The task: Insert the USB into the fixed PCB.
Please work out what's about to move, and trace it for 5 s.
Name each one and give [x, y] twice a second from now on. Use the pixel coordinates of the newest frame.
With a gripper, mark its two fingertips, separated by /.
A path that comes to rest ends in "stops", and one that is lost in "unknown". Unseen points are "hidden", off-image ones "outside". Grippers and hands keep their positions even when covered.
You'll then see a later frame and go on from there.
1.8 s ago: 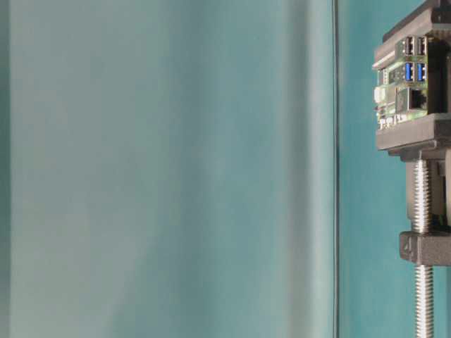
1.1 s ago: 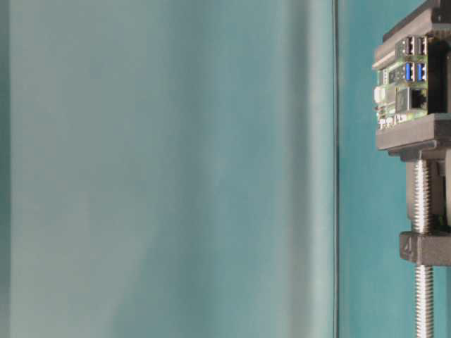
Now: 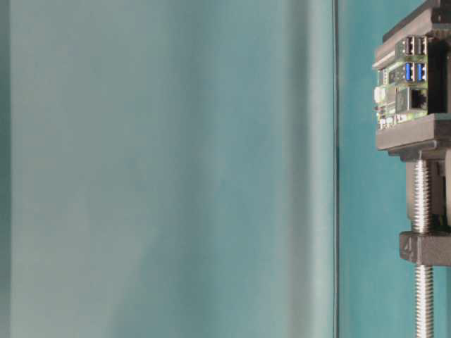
right gripper: outside outside outside outside [424, 40]/[424, 23] [420, 41]/[420, 23] [418, 42]/[418, 24] [417, 42]/[417, 24] [415, 44]/[415, 26] stops

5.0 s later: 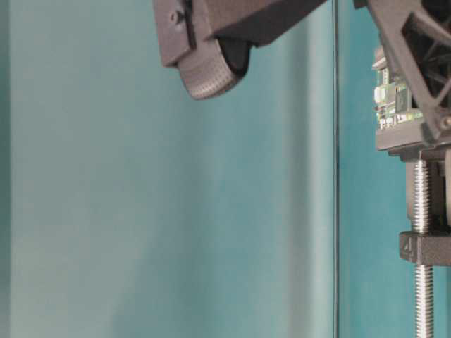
right gripper: [416, 46]/[416, 28] [416, 46]/[416, 29] [416, 47]/[416, 29] [416, 47]/[416, 30] [416, 47]/[416, 30] [416, 47]/[416, 30] [416, 48]/[416, 30] [416, 49]/[416, 31] [416, 49]/[416, 31] [415, 51]/[415, 28] [414, 58]/[414, 20]

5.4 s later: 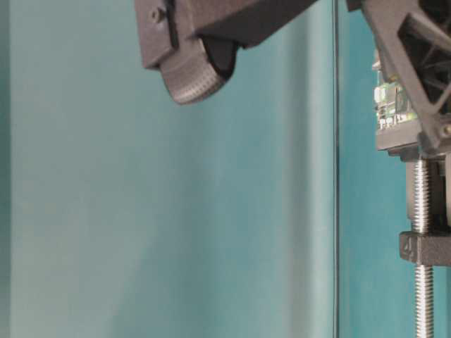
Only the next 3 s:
right gripper: [416, 63]/[416, 14] [407, 60]/[407, 6] [391, 58]/[391, 4] outside outside outside outside

